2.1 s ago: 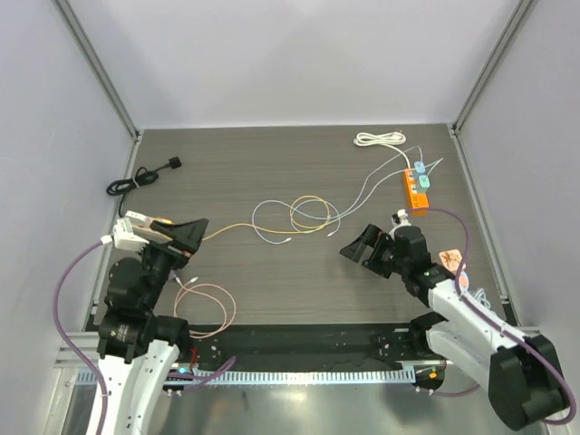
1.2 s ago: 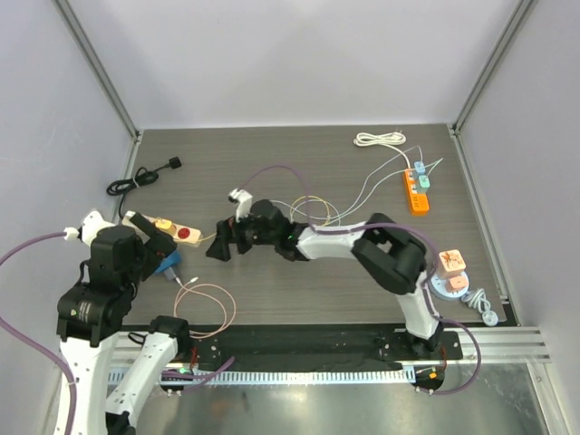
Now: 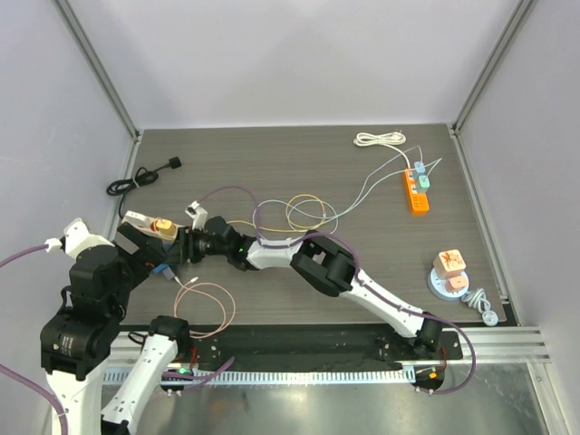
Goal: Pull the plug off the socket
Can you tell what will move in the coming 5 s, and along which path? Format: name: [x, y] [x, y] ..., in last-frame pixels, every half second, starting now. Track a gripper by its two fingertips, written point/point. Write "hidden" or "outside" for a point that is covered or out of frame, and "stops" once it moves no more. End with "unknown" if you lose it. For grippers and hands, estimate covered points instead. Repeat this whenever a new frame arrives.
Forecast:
blue cube socket: [164, 258] [180, 264] [231, 274] [263, 262] [275, 259] [279, 260] [282, 260] [284, 260] [286, 259] [292, 259] [298, 264]
small pink plug: hidden [163, 273] [213, 282] [246, 269] hidden hidden hidden [264, 267] [268, 266] [272, 265] hidden
grey plug with pink cable: [168, 273] [188, 279] [239, 291] [271, 278] [282, 276] [286, 277] [288, 276] [289, 276] [292, 275] [298, 276] [303, 282]
robot's left gripper: [129, 263]/[159, 238] [141, 263]/[170, 241] [195, 256]/[213, 245] [226, 274]/[239, 264] [250, 275]/[261, 266] [252, 266]/[266, 261] [252, 258]/[274, 267] [254, 259]/[272, 271] [263, 264]/[280, 280] [268, 266]/[284, 281] [275, 265]/[289, 282]
robot's right gripper: [160, 263]/[171, 259] [179, 269]/[191, 264] [232, 278]/[243, 274] [266, 263]/[277, 263] [279, 262]/[286, 263] [281, 262]/[287, 263] [285, 261]/[289, 267] [285, 259]/[289, 269] [288, 259]/[292, 270] [292, 257]/[298, 261] [297, 266]/[304, 269]

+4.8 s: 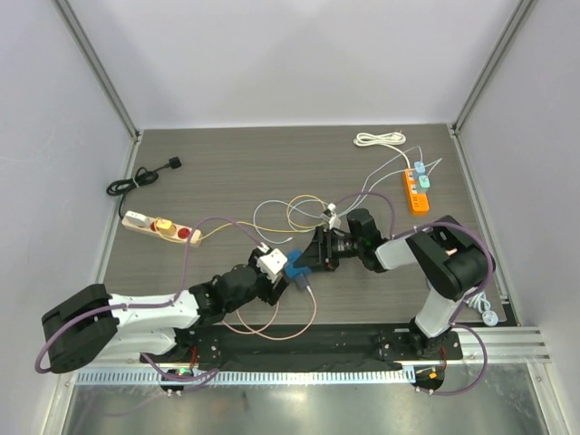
blue cube socket: [296, 264] [300, 266] [308, 261] [317, 256] [323, 256] [324, 258] [325, 256] [326, 252] [325, 255] [321, 259] [318, 258]
grey plug with pink cable: [302, 281] [304, 283] [313, 278] [322, 273] [328, 273] [328, 275] [329, 274] [327, 270] [325, 272] [324, 277] [321, 276]
robot's left gripper: [272, 265]/[288, 282] [279, 268]/[289, 280] [286, 266]/[292, 273] [279, 260]/[285, 266] [260, 245]/[268, 247] [255, 253]/[274, 250] [276, 276]/[293, 277] [313, 285]/[332, 290] [321, 279]/[334, 278] [330, 282]/[334, 281] [329, 284]/[333, 282]
robot's right gripper: [295, 265]/[303, 269] [298, 267]/[305, 271] [304, 261]/[309, 265] [321, 253]/[328, 256] [325, 259]/[333, 261] [325, 260]/[333, 261] [325, 259]/[332, 260] [326, 254]/[334, 256] [326, 258]/[332, 262] [322, 263]/[327, 267] [321, 260]/[327, 265]

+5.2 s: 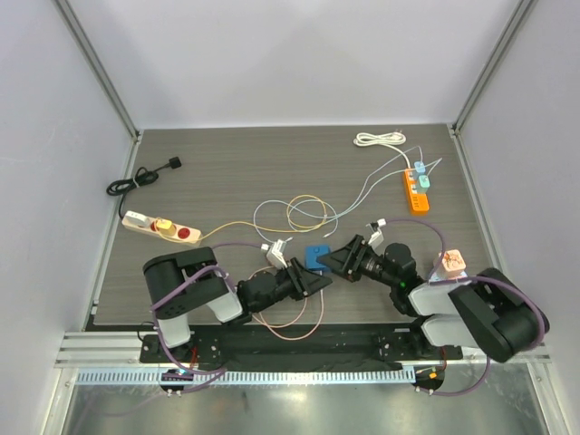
blue cube socket: [317, 257] [306, 246] [310, 216] [324, 221] [338, 242] [338, 245] [330, 243] [320, 238] [320, 238] hidden hidden
grey plug with pink cable: [320, 275] hidden hidden hidden hidden hidden [300, 263] stops
cream power strip with red sockets: [162, 229] [162, 229] [162, 229] [162, 229] [162, 229] [162, 229] [162, 229] [162, 229] [162, 229] [162, 229] [174, 236]
yellow plug with yellow cable: [164, 226] [164, 226] [164, 226] [164, 226] [164, 226] [164, 226] [164, 226] [164, 226] [164, 226] [164, 226] [178, 232]
white plug adapter: [137, 218] [137, 218] [137, 218] [137, 218] [137, 218] [137, 218] [137, 218] [137, 218] [137, 218] [137, 218] [150, 223]
robot's left gripper: [326, 282]/[331, 280] [314, 281]/[318, 279] [309, 300]/[314, 300] [299, 275]/[303, 272] [283, 256]/[292, 256] [271, 252]/[297, 254] [218, 243]/[246, 233] [184, 250]/[210, 235] [156, 254]/[183, 238] [153, 264]/[182, 247] [160, 268]/[190, 249]
robot's right gripper: [319, 257]/[324, 264] [306, 255]/[312, 263] [310, 205]/[316, 213] [323, 221]/[333, 226] [335, 245]/[352, 249] [334, 248]/[351, 249] [320, 238]/[340, 235] [240, 210]/[262, 200] [197, 245]/[212, 225] [186, 251]/[198, 231] [195, 250]/[202, 238]

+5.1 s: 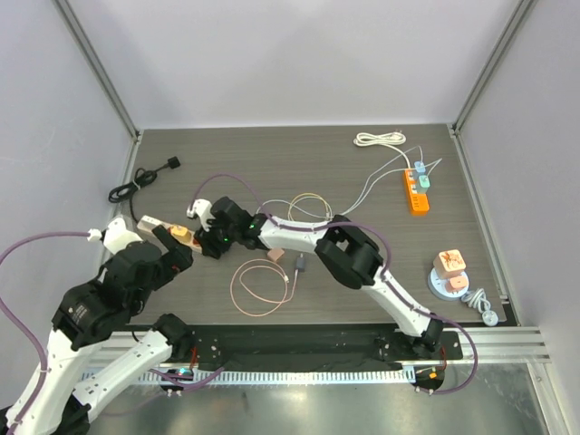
cream power strip with red sockets: [176, 237] [213, 254] [215, 254] [215, 256] [214, 257] [215, 258] [216, 259] stops
yellow plug with yellow cable: [180, 233] [217, 251] [219, 252] [219, 253] [218, 256] [218, 257] [219, 257] hidden hidden hidden hidden
white plug adapter: [151, 224] hidden hidden [192, 244] [192, 244] hidden hidden hidden hidden hidden hidden
robot's left gripper: [159, 267]/[189, 247] [168, 262]/[198, 241] [194, 261]/[210, 236] [203, 258]/[216, 232] [183, 258]/[199, 231] [193, 262]/[208, 237] [197, 257]/[205, 243] stops
robot's right gripper: [204, 254]/[211, 242] [240, 274]/[247, 261] [241, 275]/[249, 263] [242, 275]/[249, 263] [238, 285]/[249, 264] [218, 269]/[230, 248] [218, 276]/[229, 255] [215, 270]/[224, 254] stops

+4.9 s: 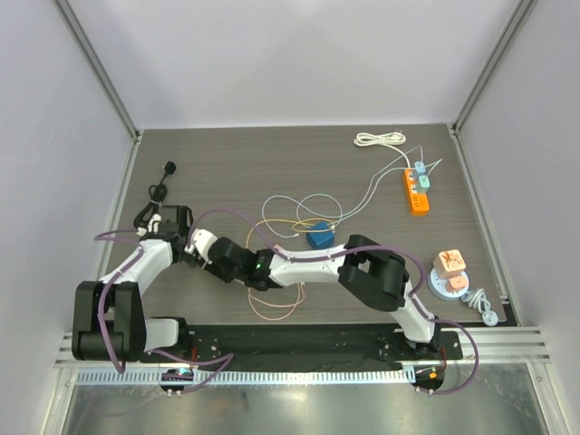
cream power strip with red sockets: [214, 264] [214, 262] [209, 263] [208, 263] [208, 263] [208, 263] [207, 263] [206, 260] [204, 258] stops
robot's left gripper: [197, 258]/[205, 246] [196, 259]/[204, 246] [191, 258]/[199, 246] [182, 263]/[202, 239] [172, 253]/[191, 230] [176, 256]/[192, 237] [183, 252]/[190, 243] [184, 251]/[188, 247] [190, 251]/[193, 247] [186, 252]/[189, 248] [181, 247]/[185, 243]
robot's right gripper: [215, 267]/[221, 258] [218, 245]/[224, 237] [263, 220]/[271, 213] [276, 212]/[295, 203] [276, 215]/[301, 199] [232, 275]/[249, 247] [228, 284]/[243, 256] [225, 287]/[240, 260] [227, 287]/[238, 265] [225, 281]/[233, 266] [217, 278]/[226, 264]

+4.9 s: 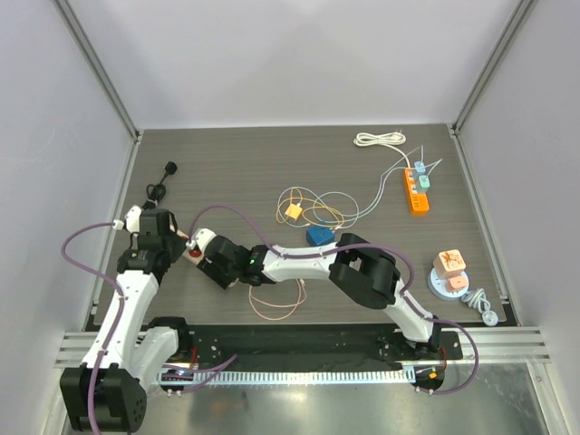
cream power strip with red sockets: [201, 258] [200, 259] [199, 258] [199, 254] [199, 251] [210, 254] [217, 257] stops
white plug adapter: hidden hidden hidden hidden [180, 236] [190, 236] [196, 239] [203, 239] [203, 236] [190, 230] [194, 227]
robot's left gripper: [181, 247]/[185, 243] [179, 247]/[182, 243] [180, 245]/[183, 241] [181, 248]/[184, 244] [185, 248]/[188, 245] [195, 248]/[198, 245] [200, 250]/[204, 247] [205, 250]/[208, 247] [207, 246]/[210, 244] [186, 239]/[190, 236] [213, 233]/[216, 230]
robot's right gripper: [217, 278]/[226, 265] [215, 279]/[224, 266] [213, 278]/[222, 266] [214, 277]/[224, 264] [217, 276]/[226, 263] [231, 282]/[243, 266] [232, 285]/[245, 269] [218, 269]/[227, 260] [216, 267]/[225, 264] [210, 260]/[225, 254] [254, 214]/[277, 210]

